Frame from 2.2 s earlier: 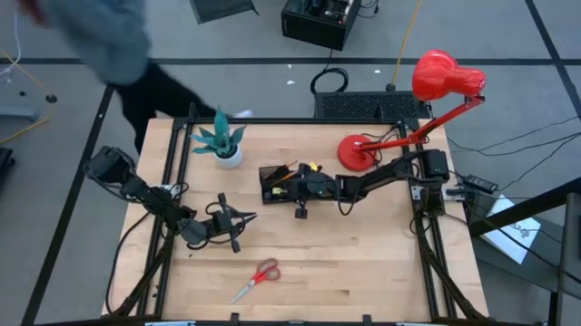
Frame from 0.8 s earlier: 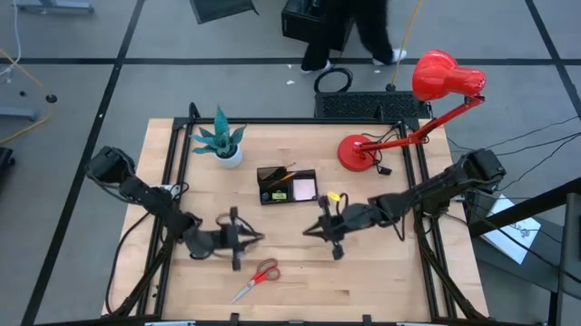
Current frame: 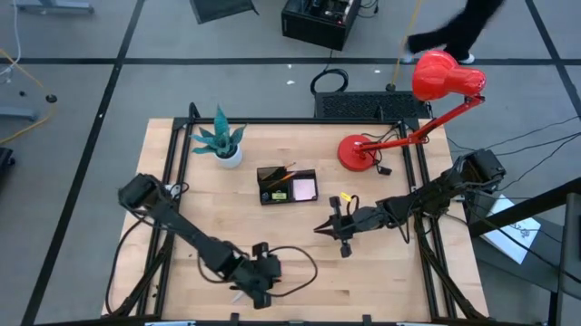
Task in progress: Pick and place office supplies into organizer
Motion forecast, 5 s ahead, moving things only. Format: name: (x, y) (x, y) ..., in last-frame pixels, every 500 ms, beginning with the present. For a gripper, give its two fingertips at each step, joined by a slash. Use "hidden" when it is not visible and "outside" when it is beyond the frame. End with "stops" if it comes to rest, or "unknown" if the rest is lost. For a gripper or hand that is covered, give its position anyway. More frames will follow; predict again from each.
red-handled scissors: (260, 278) (260, 278) (260, 278) (260, 280) (259, 283) hidden (281, 193) (276, 162) (273, 150) (272, 153) (276, 160)
robot's left gripper: (280, 277)/(281, 282) (276, 264)/(274, 274) (279, 263)/(276, 273) (277, 265)/(274, 275) (279, 266)/(278, 268) (292, 236)/(291, 238) (296, 187)/(296, 188) (289, 144)/(289, 145) (283, 131)/(283, 132) (280, 139)/(280, 140) (283, 145)/(283, 146)

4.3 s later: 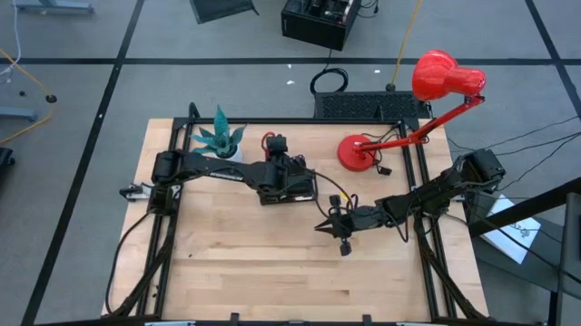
red-handled scissors: (271, 150) (274, 157) (278, 164) (280, 165) stops
robot's left gripper: (279, 134)/(279, 135) (279, 142)/(279, 143) (290, 153)/(290, 154) (293, 157)/(292, 158) (294, 156)/(293, 162) (294, 154)/(292, 162) (300, 162)/(298, 170) (275, 193)/(279, 205) (295, 224)/(295, 224) (255, 208)/(255, 208) (250, 202)/(250, 203)
robot's right gripper: (315, 229)/(314, 228) (314, 227)/(314, 226) (314, 227)/(314, 226) (314, 227)/(314, 226) (314, 227)/(314, 226) (314, 227)/(314, 226) (314, 227)/(314, 226) (313, 229)/(313, 229) (306, 200)/(306, 199) (324, 189)/(324, 189) (317, 172)/(317, 172)

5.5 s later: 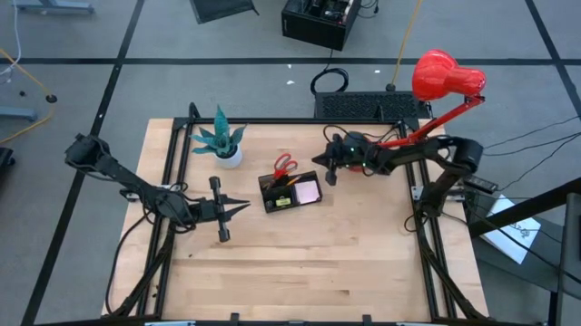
robot's left gripper: (250, 202)/(250, 204) (251, 202)/(251, 205) (251, 203)/(251, 205) (249, 203)/(250, 205) (249, 194)/(249, 194) (241, 202)/(241, 202) (241, 201)/(241, 202) (241, 200)/(241, 203) (239, 205)/(239, 208) stops
robot's right gripper: (312, 159)/(312, 159) (309, 170)/(309, 170) (307, 179)/(307, 179) (314, 180)/(314, 180) (343, 191)/(343, 191) (349, 195)/(349, 195) (350, 194)/(350, 194) (350, 194)/(350, 194) (357, 206)/(357, 206) (364, 203)/(364, 203) (363, 203)/(363, 203)

